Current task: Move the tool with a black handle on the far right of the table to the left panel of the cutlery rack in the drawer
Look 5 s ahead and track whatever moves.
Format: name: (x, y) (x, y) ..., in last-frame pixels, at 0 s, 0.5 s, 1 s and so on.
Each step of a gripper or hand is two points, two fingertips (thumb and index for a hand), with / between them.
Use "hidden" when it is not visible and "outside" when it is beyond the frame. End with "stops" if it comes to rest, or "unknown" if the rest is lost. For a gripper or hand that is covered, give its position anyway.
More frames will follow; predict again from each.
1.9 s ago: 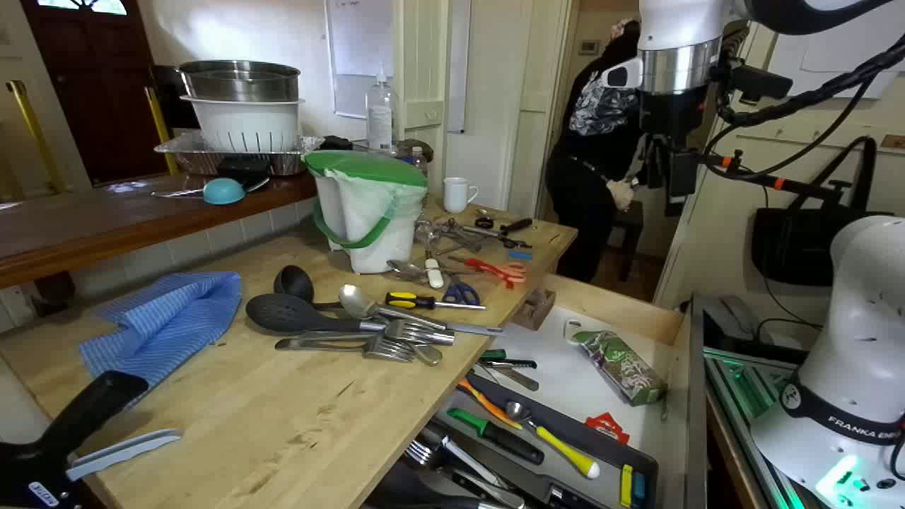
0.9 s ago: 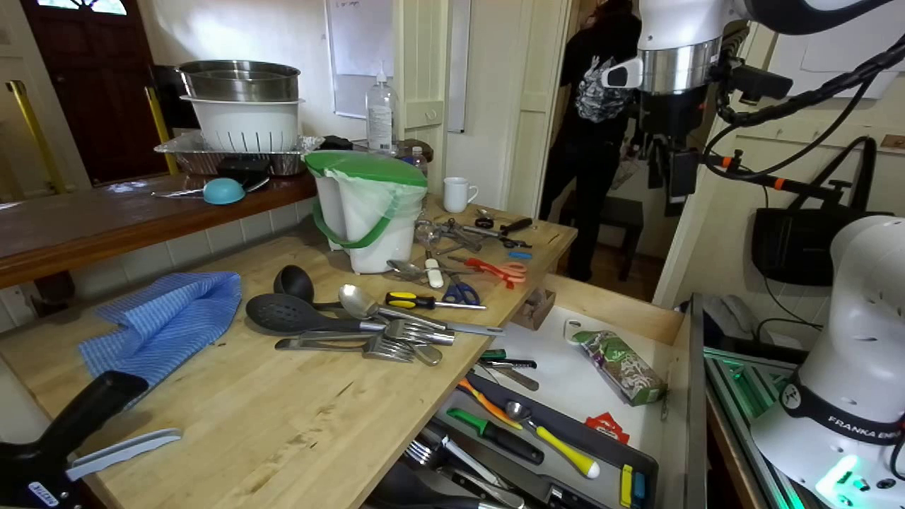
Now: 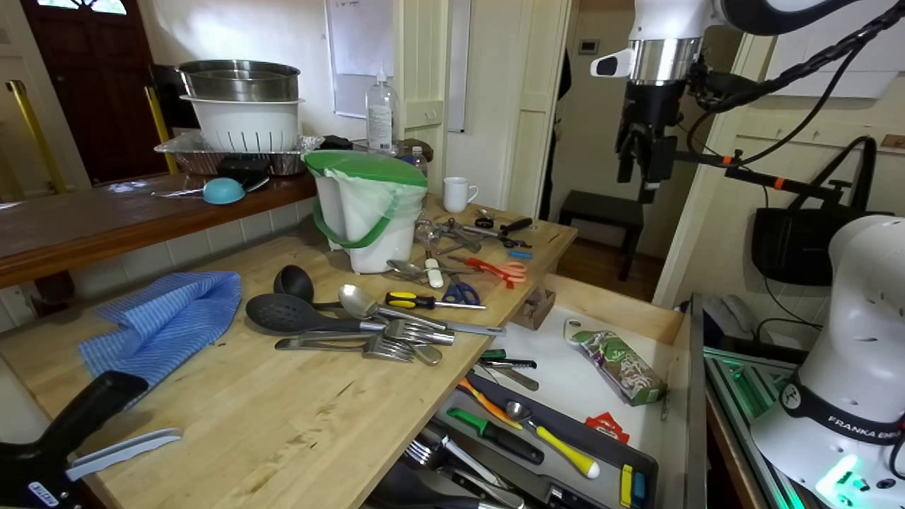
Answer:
gripper: (624, 182)/(643, 203) (596, 166)/(622, 181) (594, 165)/(620, 180) (594, 165)/(620, 180) (586, 163)/(614, 176) (540, 160)/(570, 169) (518, 175)/(540, 184) (523, 180)/(550, 188) (520, 195)/(542, 207) (507, 204)/(528, 217) (504, 210)/(523, 222)

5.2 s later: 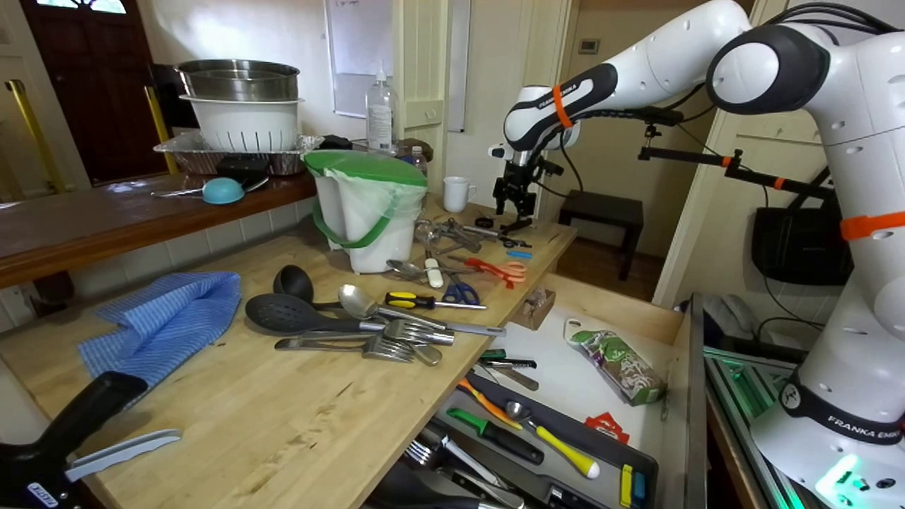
black-handled sharpening steel: (485, 235) (485, 235) (486, 235) (499, 226) (534, 194) (555, 178) (570, 181) (577, 207) (582, 230) (581, 235) (583, 247)
human hand on the right: outside outside outside outside outside outside outside outside outside (823, 107)/(804, 116) (871, 98)/(853, 105)
gripper: (502, 215)/(520, 227) (499, 226)/(511, 235) (506, 230)/(511, 233) (521, 219)/(525, 222) (557, 180)/(562, 183) (578, 159)/(583, 163) (591, 169)/(597, 173) (593, 193)/(601, 195) (593, 219)/(603, 219) (593, 220)/(603, 221) (591, 229)/(602, 229)

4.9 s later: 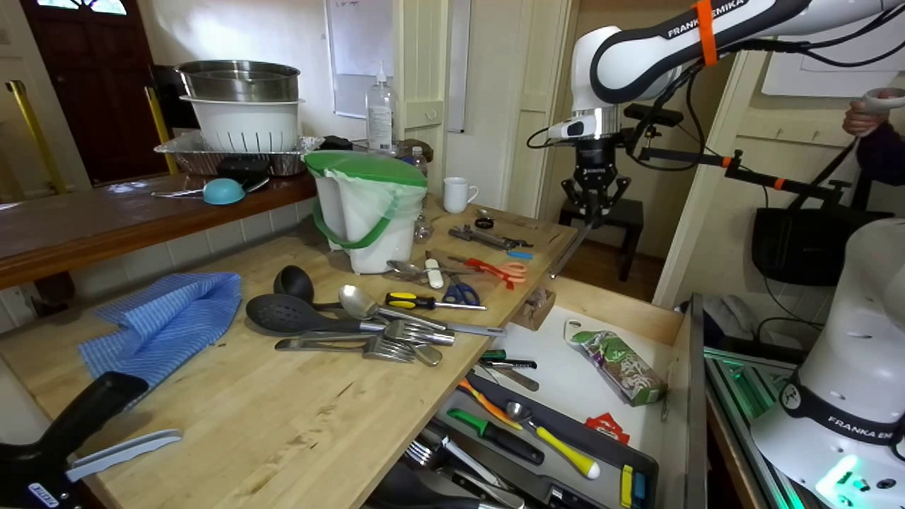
black-handled sharpening steel: (578, 240) (603, 286) (591, 321) (577, 345) (573, 360) (557, 403) (540, 441) (525, 468) (512, 479) (498, 479) (478, 485)
human hand on the right: (871, 98)/(853, 105) outside outside (867, 115)/(850, 124) (882, 120)/(865, 128) outside outside outside outside outside outside
gripper: (591, 225)/(601, 226) (618, 265)/(630, 266) (604, 299)/(614, 304) (601, 320)/(612, 325) (601, 327)/(611, 332) (588, 365)/(599, 371) (566, 414)/(576, 425) (550, 432)/(558, 444) (563, 461)/(572, 474) (537, 473)/(541, 486) outside

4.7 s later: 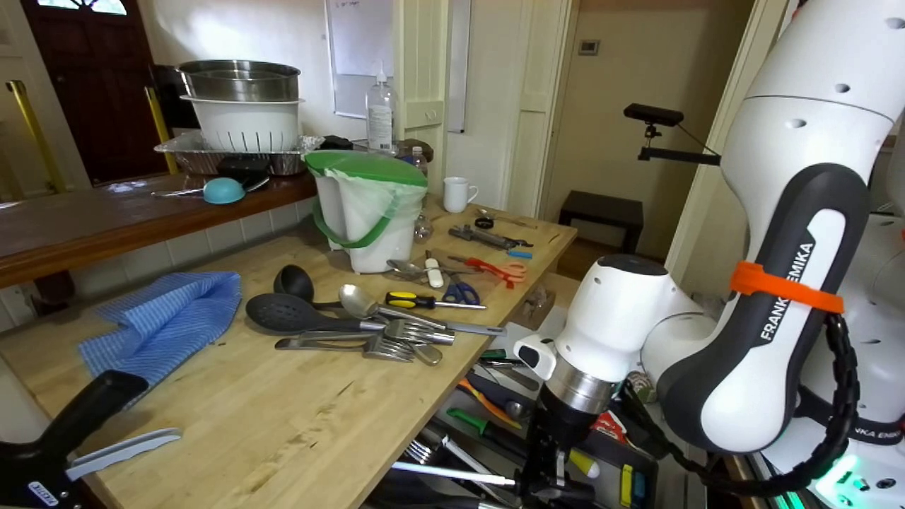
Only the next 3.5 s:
black-handled sharpening steel: (493, 479) (470, 488) (447, 498) (428, 505) hidden hidden hidden hidden
gripper: (525, 485)/(527, 499) outside outside outside outside (532, 480)/outside (555, 460)/(546, 506) (573, 399)/(576, 448)

